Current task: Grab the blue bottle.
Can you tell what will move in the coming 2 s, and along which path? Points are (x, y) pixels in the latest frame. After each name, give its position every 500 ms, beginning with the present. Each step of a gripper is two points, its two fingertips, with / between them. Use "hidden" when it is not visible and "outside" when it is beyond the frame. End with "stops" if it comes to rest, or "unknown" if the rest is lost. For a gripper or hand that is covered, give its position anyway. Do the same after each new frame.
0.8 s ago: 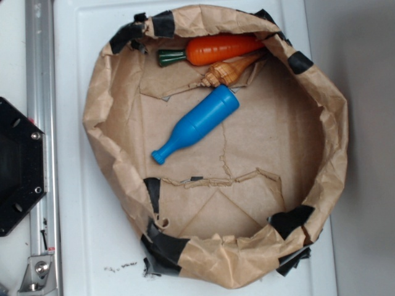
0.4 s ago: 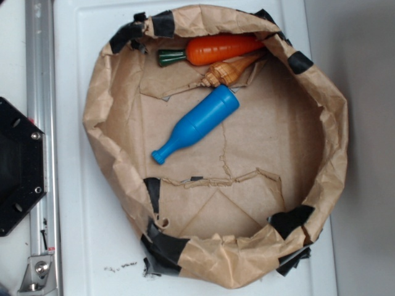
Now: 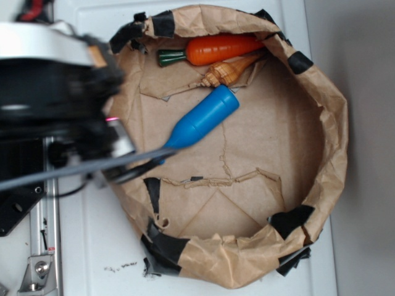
blue plastic bottle: (200, 121) (200, 121) (200, 119) (203, 116) (217, 117)
robot gripper: (83, 77)/(96, 139) (155, 77)/(169, 141) (196, 84)/(210, 138) (196, 99)/(209, 131) (209, 100)/(222, 133)

